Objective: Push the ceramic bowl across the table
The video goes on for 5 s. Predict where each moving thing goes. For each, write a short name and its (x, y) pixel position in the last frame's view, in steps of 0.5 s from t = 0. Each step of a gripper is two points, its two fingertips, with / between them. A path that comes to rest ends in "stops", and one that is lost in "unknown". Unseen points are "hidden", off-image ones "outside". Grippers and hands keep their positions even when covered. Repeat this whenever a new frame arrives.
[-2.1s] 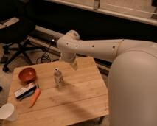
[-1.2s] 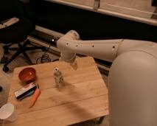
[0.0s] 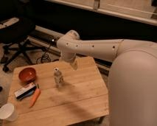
robot's right gripper: (74, 69)/(59, 62) (68, 57)/(52, 50) (47, 52)/(37, 47) (28, 55)/(27, 54) (15, 60)/(14, 59) (15, 64)/(14, 63) (14, 68)/(13, 67) (15, 71)/(14, 71) (15, 72)/(12, 72) (15, 72)/(12, 72) (13, 75)/(11, 74)

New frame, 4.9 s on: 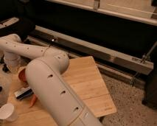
red ceramic bowl: (27, 75) (28, 75) (28, 75) (28, 75) (31, 74) (33, 73) (35, 71) stops
robot's right gripper: (14, 74)/(11, 74) (11, 78)/(9, 78) (10, 84)/(8, 83) (14, 83)/(12, 82) (17, 80)/(15, 79) (20, 79)/(18, 79) (21, 78)/(20, 77) (16, 77)/(14, 76) (14, 76)/(13, 75) (17, 74)/(16, 73) (21, 74)/(20, 73)

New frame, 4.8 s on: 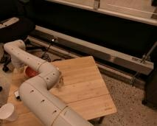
red ceramic bowl: (34, 72) (36, 71) (39, 70) (42, 69) (44, 68) (46, 67) (48, 67) (50, 66) (49, 66) (48, 66) (48, 67)
robot's right gripper: (20, 74)/(18, 73) (23, 74)/(22, 73) (27, 72)/(26, 71) (30, 71)/(28, 70) (32, 70)/(31, 69) (34, 70)/(33, 69) (36, 69)/(35, 68) (37, 71)/(36, 69) (34, 72)/(33, 70) (29, 71)/(28, 70) (30, 69)/(28, 68)

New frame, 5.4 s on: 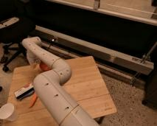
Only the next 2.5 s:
red ceramic bowl: (48, 67) (48, 66) (49, 66) (52, 65) (55, 65) (58, 64)
robot's right gripper: (32, 69)/(31, 68) (36, 66)/(35, 65) (38, 66)/(37, 64) (41, 66)/(40, 65) (45, 67)/(44, 66) (47, 67)/(46, 66)

